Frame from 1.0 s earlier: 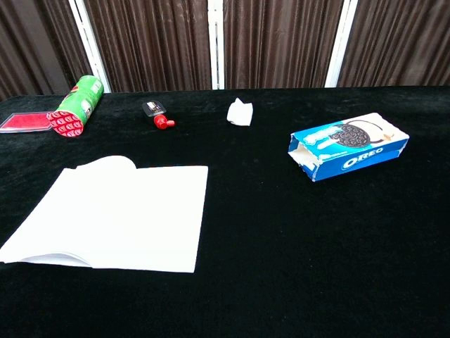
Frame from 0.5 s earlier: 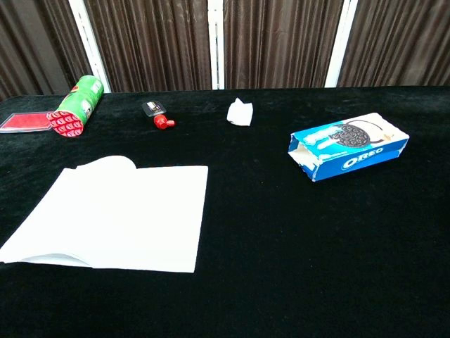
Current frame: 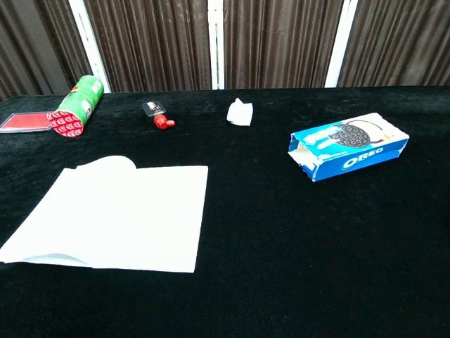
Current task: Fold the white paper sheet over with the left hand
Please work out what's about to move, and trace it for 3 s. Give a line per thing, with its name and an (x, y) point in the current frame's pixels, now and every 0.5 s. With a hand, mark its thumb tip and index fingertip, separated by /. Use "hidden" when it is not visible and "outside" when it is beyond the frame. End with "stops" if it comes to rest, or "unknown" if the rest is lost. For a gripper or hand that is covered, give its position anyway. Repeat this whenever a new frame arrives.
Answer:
white paper sheet: (117, 217) (117, 217) (117, 216) (116, 212) (115, 204) (128, 197) (156, 218)
left robot hand: outside (5, 260)/(36, 181) (26, 267)/(66, 191) (35, 249)/(70, 185) (35, 225)/(75, 168) (69, 189)/(106, 129) (75, 184)/(112, 122)

